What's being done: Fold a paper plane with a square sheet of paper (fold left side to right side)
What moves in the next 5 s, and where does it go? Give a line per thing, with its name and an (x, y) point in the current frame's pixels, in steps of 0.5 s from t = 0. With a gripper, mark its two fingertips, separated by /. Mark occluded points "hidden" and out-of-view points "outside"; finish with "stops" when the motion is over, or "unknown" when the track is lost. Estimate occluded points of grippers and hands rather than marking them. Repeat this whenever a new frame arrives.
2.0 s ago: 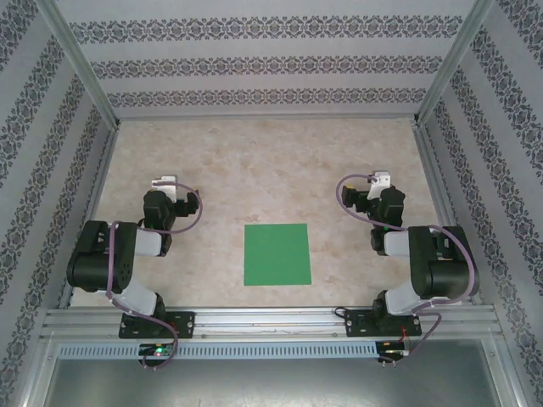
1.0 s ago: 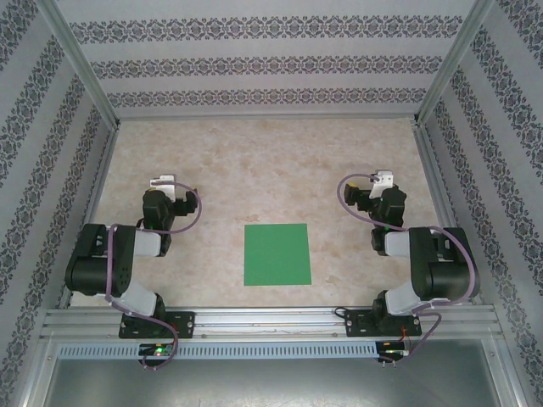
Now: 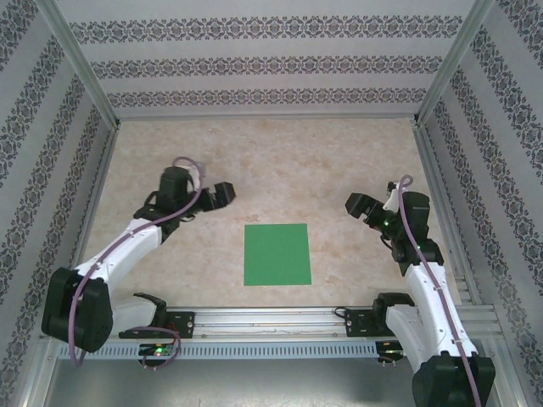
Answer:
green paper sheet: (277, 254) (277, 254) (277, 248) (277, 244) (277, 244) (276, 244) (276, 243) (278, 237) (280, 229) (289, 207) (284, 192)
robot's left gripper: (210, 196)/(232, 190) (263, 239)/(274, 237) (267, 232)/(274, 231) (267, 214)/(273, 214) (251, 244)/(255, 243) (254, 249)/(257, 249) (256, 250)/(256, 250) (257, 248)/(258, 248) (253, 235)/(260, 233) (228, 194)/(236, 190) (238, 173)/(239, 173)
robot's right gripper: (350, 198)/(370, 208) (338, 208)/(357, 219) (338, 214)/(357, 223) (315, 213)/(337, 218) (284, 218)/(309, 217) (279, 222)/(303, 221) (275, 228)/(298, 225) (272, 236)/(289, 233) (276, 233)/(283, 233) (291, 200)/(296, 200) (282, 192)/(284, 191)

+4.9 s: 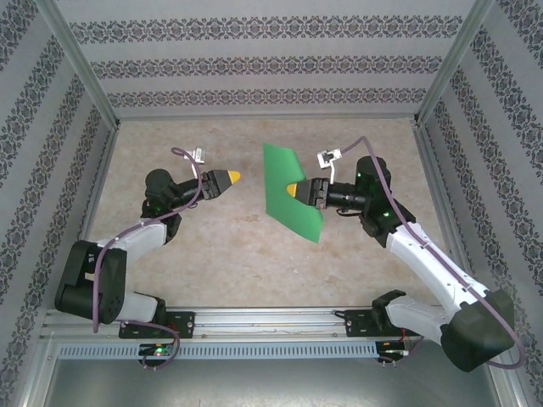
green paper sheet: (289, 192) (265, 196) (264, 195) (263, 202) (259, 222) (255, 231) (257, 231) (260, 231) stops
robot's left gripper: (237, 176)/(239, 175) (248, 176)/(248, 180) (247, 182)/(248, 182) (245, 187)/(245, 187) (241, 217)/(241, 217) (236, 223)/(236, 223) (234, 223)/(239, 221) (248, 216)/(253, 214) (258, 220)/(263, 219) stops
robot's right gripper: (287, 189)/(290, 189) (264, 192)/(266, 192) (271, 189)/(274, 189) (282, 190)/(292, 191) (291, 206)/(303, 209) (281, 225)/(283, 226) (281, 230)/(281, 230) (280, 230)/(280, 230) (277, 230)/(277, 230) (276, 228)/(276, 228) (274, 218)/(282, 222)

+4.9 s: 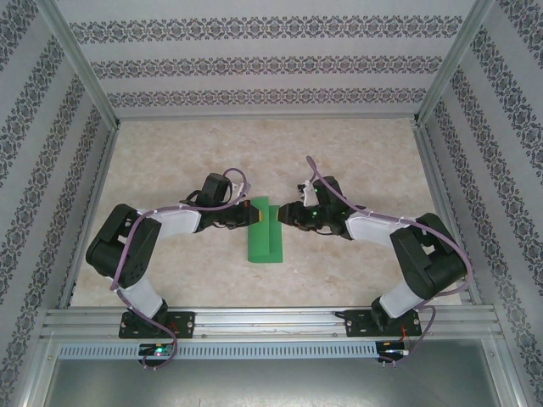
robot's left gripper: (261, 219)/(261, 219) (261, 218)/(261, 218) (261, 218)/(263, 217) (247, 217)/(257, 215) (249, 228)/(260, 227) (253, 230)/(262, 229) stops
robot's right gripper: (276, 217)/(284, 221) (264, 225)/(271, 228) (265, 224)/(265, 224) (271, 228)/(271, 228) (275, 230)/(275, 230) (274, 230)/(276, 230) (286, 219)/(292, 222) (295, 221)/(302, 224) (295, 221)/(302, 225) (294, 221)/(302, 225) (291, 225)/(300, 229)

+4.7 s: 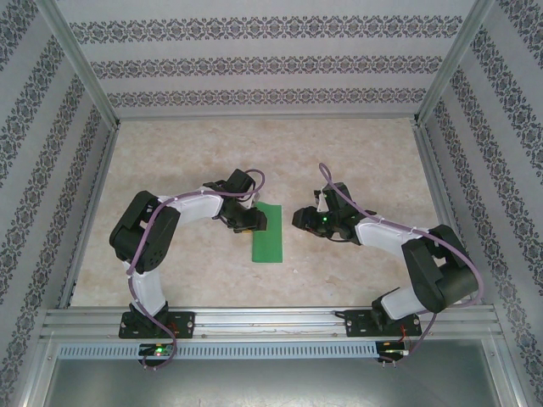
robot's left gripper: (253, 232)/(264, 232) (253, 232)/(264, 232) (253, 232)/(263, 232) (253, 231)/(264, 231) (248, 223)/(262, 224) (263, 223)/(265, 223) (261, 231)/(262, 231) (256, 234)/(256, 233) (248, 227)/(248, 227) (260, 231)/(260, 231) (260, 236)/(260, 236)
robot's right gripper: (293, 222)/(302, 226) (287, 227)/(295, 230) (274, 231)/(275, 231) (275, 236)/(275, 236) stops

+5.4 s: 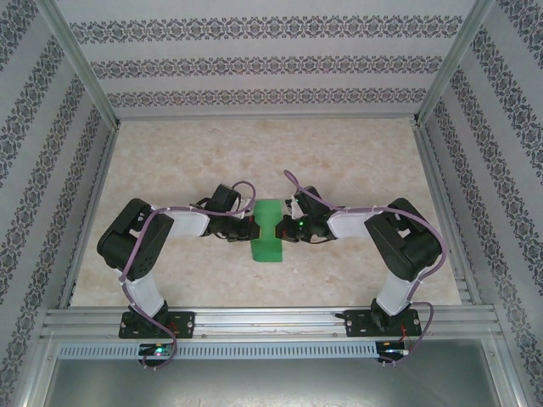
robot's left gripper: (260, 236)/(260, 236) (261, 236)/(261, 236) (261, 236)/(261, 236) (255, 242)/(255, 242) (252, 244)/(252, 244) (259, 240)/(259, 240) (259, 246)/(259, 246) (254, 257)/(254, 257) (259, 246)/(259, 246) (259, 254)/(259, 254) (258, 261)/(258, 261)
robot's right gripper: (276, 235)/(276, 235) (268, 227)/(268, 228) stops

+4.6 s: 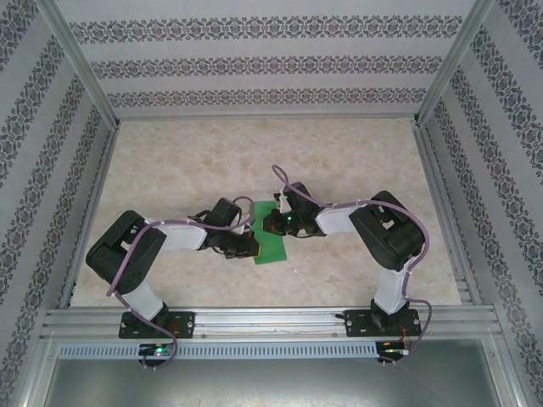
robot's left gripper: (259, 255)/(259, 255) (258, 263)/(258, 263) (257, 268)/(257, 268) (256, 239)/(256, 239) (259, 236)/(259, 236) (259, 236)/(259, 236) (260, 236)/(260, 236) (261, 235)/(261, 235) (264, 229)/(264, 229) (263, 229)/(263, 229) (258, 220)/(258, 220)
robot's right gripper: (264, 228)/(264, 228) (264, 229)/(264, 229) (264, 229)/(264, 229) (265, 229)/(266, 229) (265, 229)/(265, 229) (268, 228)/(268, 228) (269, 237)/(269, 237) (267, 245)/(267, 245) stops

